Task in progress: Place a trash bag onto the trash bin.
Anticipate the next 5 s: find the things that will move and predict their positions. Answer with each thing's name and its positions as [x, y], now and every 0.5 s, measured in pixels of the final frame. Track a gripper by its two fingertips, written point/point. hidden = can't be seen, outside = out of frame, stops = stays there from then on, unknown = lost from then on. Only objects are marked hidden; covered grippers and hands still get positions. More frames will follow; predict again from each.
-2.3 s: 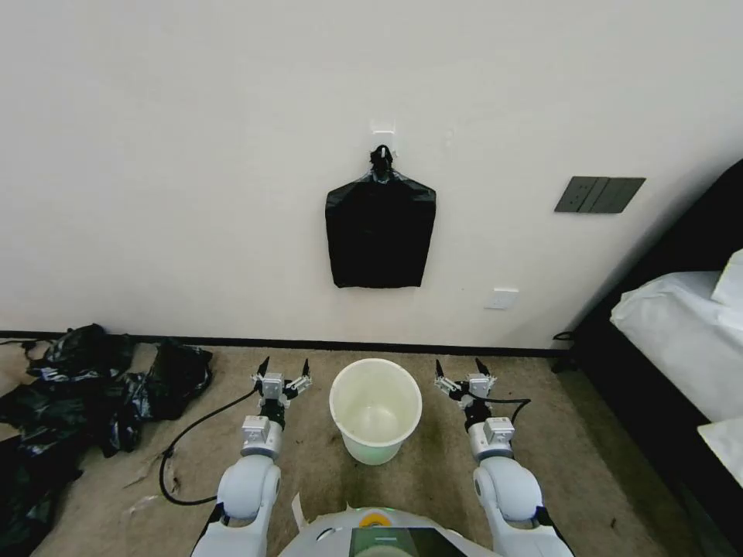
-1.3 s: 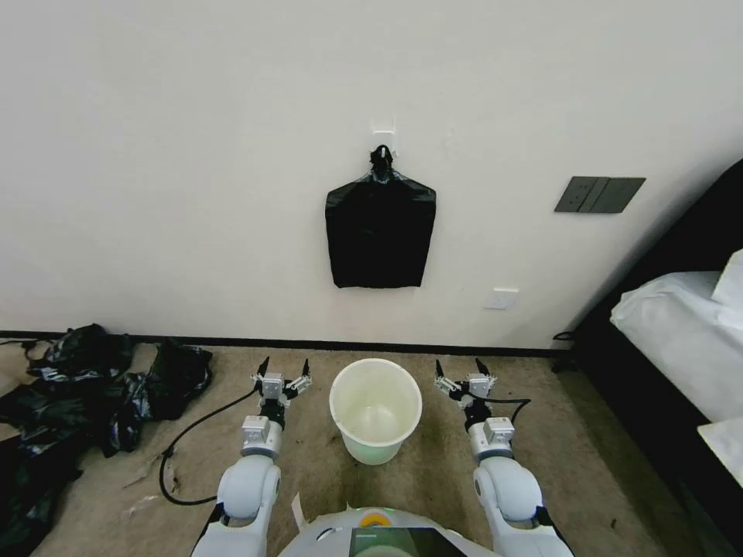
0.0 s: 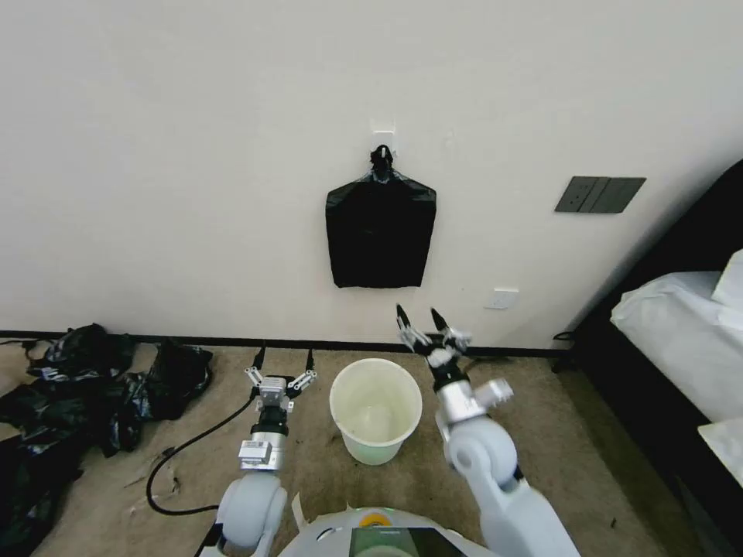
robot's left gripper: [266, 345]/[311, 348] [258, 348]/[303, 350] [254, 350]/[300, 351] [253, 348]/[299, 350] [250, 348]/[297, 349] [250, 346]/[297, 347] [248, 343]/[296, 343] [247, 342]/[295, 343] [252, 341]/[299, 342] stops
robot's right gripper: [432, 309]/[400, 306] [403, 267]/[383, 252] [395, 216]/[385, 190] [386, 185]/[377, 152] [380, 175]/[373, 148] [383, 170]/[380, 159] [382, 166]/[380, 161] [385, 168]/[385, 168] [378, 213]/[378, 213] [372, 254]/[372, 254] [366, 295]/[366, 295]

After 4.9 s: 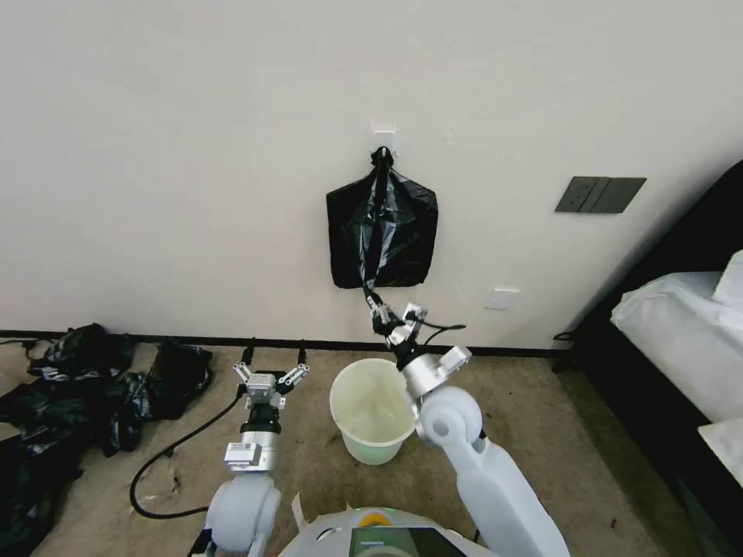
robot's left gripper: [255, 339]/[303, 340] [259, 337]/[306, 339] [260, 337]/[307, 339] [261, 339]/[308, 341] [269, 309]/[318, 315] [321, 265]/[366, 290] [355, 231]/[392, 264] [358, 231]/[390, 261] [357, 235]/[381, 256] [359, 241]/[367, 246] [357, 230]/[357, 230]
robot's right gripper: [366, 288]/[366, 288] [368, 320]/[368, 320] [368, 337]/[368, 337] [364, 346]/[364, 346] [385, 300]/[385, 300] [387, 297]/[387, 297] [390, 296]/[390, 296] [391, 296]/[391, 296] [391, 294]/[391, 294] [393, 293]/[393, 294] [399, 293]/[396, 293]

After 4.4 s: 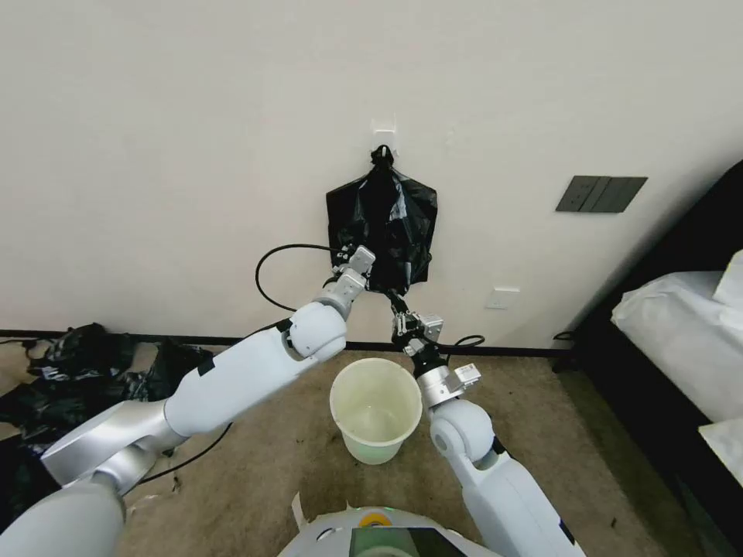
robot's left gripper: [359, 240]/[370, 248] [359, 234]/[359, 234] [359, 228]/[360, 228] [353, 233]/[353, 233] [355, 231]/[355, 231] [357, 229]/[357, 229] [361, 226]/[361, 226] [362, 224]/[362, 224] [356, 226]/[357, 226] [350, 234]/[352, 234] [347, 249]/[350, 249]
robot's right gripper: [393, 294]/[393, 294] [395, 292]/[394, 292] [442, 293]/[422, 293] [443, 258]/[402, 273] [398, 231]/[367, 259] [399, 246]/[375, 269] [395, 246]/[378, 271] [404, 260]/[396, 271] [403, 257]/[403, 258] [401, 226]/[401, 226] [408, 249]/[408, 249]

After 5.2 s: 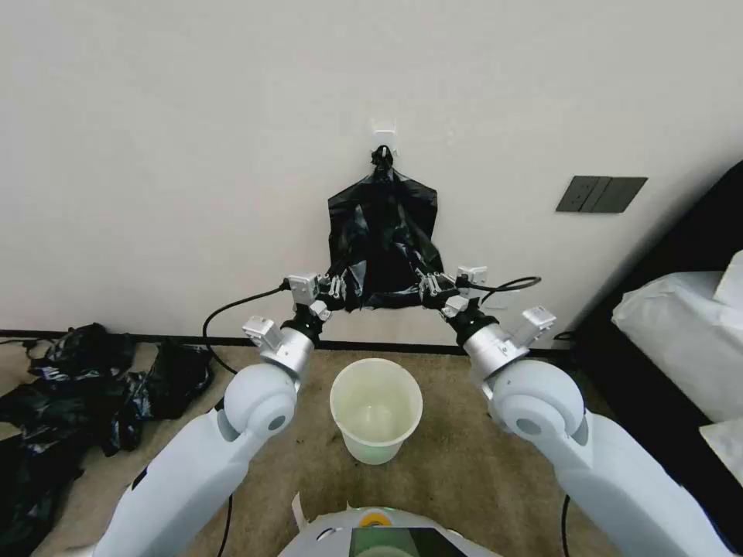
black trash bag: [382, 253] [388, 317] [387, 332] [387, 338] [392, 338] [396, 339] [382, 348] [373, 360] [378, 383] [377, 397] [375, 407]
robot's left gripper: [345, 258]/[348, 258] [346, 274]/[349, 275] [342, 289]/[347, 289] [317, 325]/[345, 328] [324, 353]/[353, 355] [346, 360]/[354, 359] [339, 337]/[339, 337] [339, 344]/[339, 344] [353, 371]/[354, 371] [340, 397]/[340, 397] [331, 409]/[332, 409]
robot's right gripper: [414, 257]/[414, 257] [415, 270]/[415, 270] [406, 278]/[405, 278] [402, 280]/[402, 280] [406, 283]/[406, 283] [403, 289]/[403, 289] [401, 297]/[400, 297] [397, 336]/[397, 336] [415, 364]/[415, 364] [426, 400]/[426, 400] [432, 422]/[431, 422]

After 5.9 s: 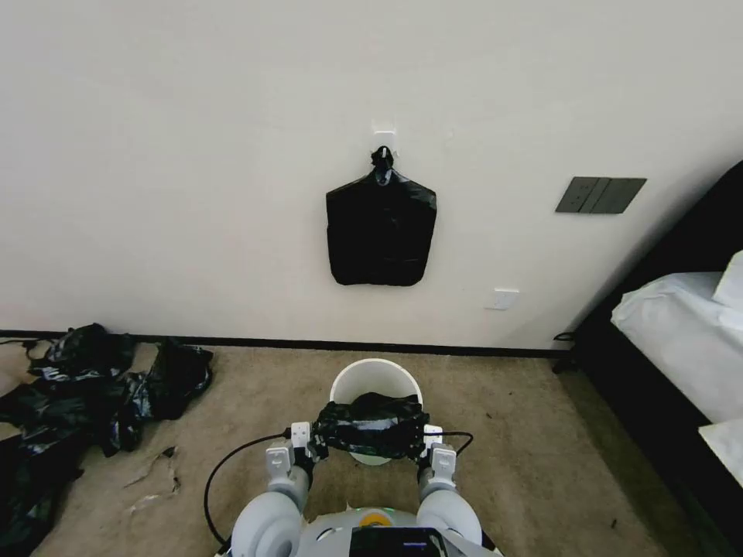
robot's left gripper: [321, 427]/[321, 427] [325, 421]/[325, 421] [312, 423]/[328, 422] [298, 417]/[334, 419] [283, 414]/[322, 419] [280, 393]/[321, 402] [260, 376]/[306, 379] [248, 380]/[295, 382] [253, 385]/[300, 386] [260, 386]/[306, 388] [259, 386]/[306, 387]
robot's right gripper: [422, 432]/[422, 432] [421, 427]/[420, 427] [433, 429]/[412, 427] [444, 434]/[406, 440] [443, 429]/[405, 445] [432, 398]/[394, 422] [415, 357]/[386, 374] [402, 358]/[382, 377] [399, 361]/[382, 376] [394, 369]/[389, 374] [394, 369]/[393, 370]

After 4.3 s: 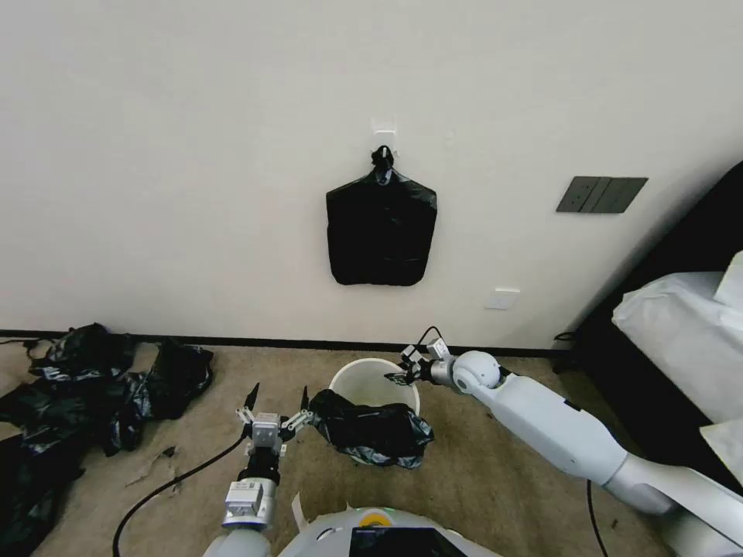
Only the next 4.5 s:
black trash bag: [370, 431] [370, 426] [363, 401] [366, 395] [363, 398] stops
pale green trash bin: [374, 410] [375, 407] [376, 385] [383, 383] [384, 390] [382, 397] stops
robot's right gripper: [395, 367]/[386, 375] [394, 371]/[392, 372] [401, 359]/[400, 359] [420, 362]/[419, 361] [424, 382]/[423, 381] [422, 395]/[421, 394] [431, 397]/[418, 391] [450, 362]/[416, 361] [382, 368]/[351, 386] [371, 378]/[356, 388]

